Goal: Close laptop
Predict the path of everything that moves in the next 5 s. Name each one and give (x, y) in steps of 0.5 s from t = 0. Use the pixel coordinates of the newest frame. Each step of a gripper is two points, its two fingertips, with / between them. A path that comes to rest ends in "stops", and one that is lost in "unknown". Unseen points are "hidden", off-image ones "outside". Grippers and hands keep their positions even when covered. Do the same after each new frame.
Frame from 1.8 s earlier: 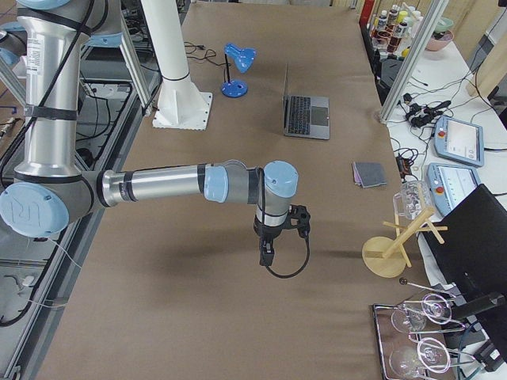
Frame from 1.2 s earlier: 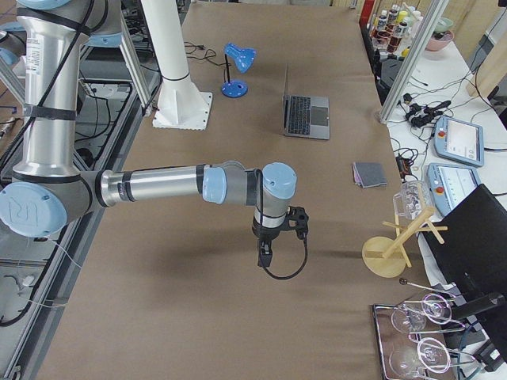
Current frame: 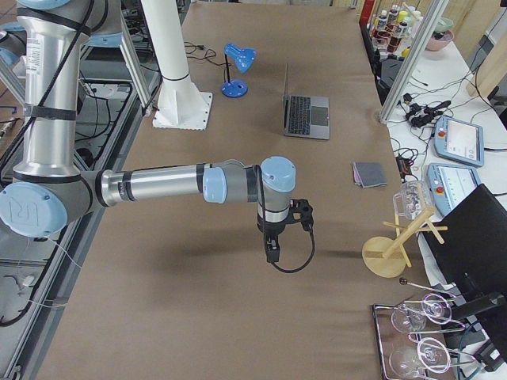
robot's left gripper: outside outside outside outside (309, 3)/(302, 7) (296, 21)/(293, 21) (281, 37)/(281, 37) (271, 54)/(271, 54) (268, 65)/(268, 65) (270, 70)/(270, 70) (272, 70)/(272, 70)
robot's right gripper: (268, 233)/(273, 258) (285, 222)/(294, 246) (288, 213)/(298, 237) (286, 200)/(296, 224) (286, 171)/(288, 193) (276, 150)/(275, 158) (264, 129)/(264, 129) (255, 118)/(255, 118) (256, 110)/(256, 110) (260, 104)/(260, 104) (267, 97)/(267, 97)

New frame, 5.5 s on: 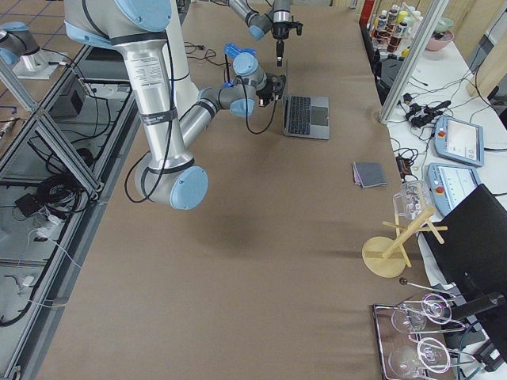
robot's left gripper: (279, 69)/(279, 69) (287, 66)/(287, 66) (290, 67)/(290, 67) (294, 69)/(294, 69) (301, 74)/(301, 74) (311, 81)/(311, 81) (323, 90)/(323, 90) (325, 90)/(325, 90) (320, 71)/(321, 72) (316, 41)/(315, 45) (311, 17)/(307, 23)
robot's right gripper: (271, 100)/(271, 100) (277, 101)/(277, 101) (286, 104)/(286, 104) (292, 105)/(292, 105) (300, 114)/(300, 114) (306, 124)/(306, 124) (313, 133)/(313, 133) (319, 132)/(319, 132) (320, 132)/(320, 132) (319, 150)/(318, 154) (302, 188)/(304, 206)

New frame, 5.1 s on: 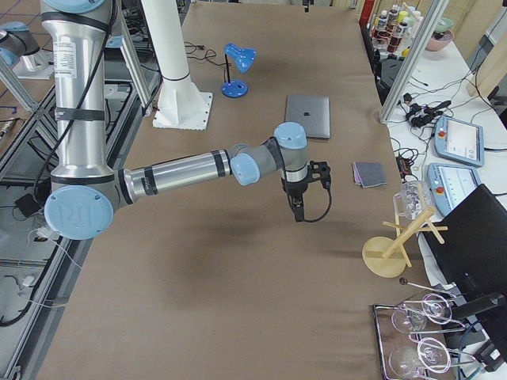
robot's left gripper: (310, 12)/(306, 18) outside outside stops
robot's right gripper: (298, 197)/(301, 216) (276, 227)/(281, 252) (247, 249)/(248, 276) (246, 244)/(247, 271) stops

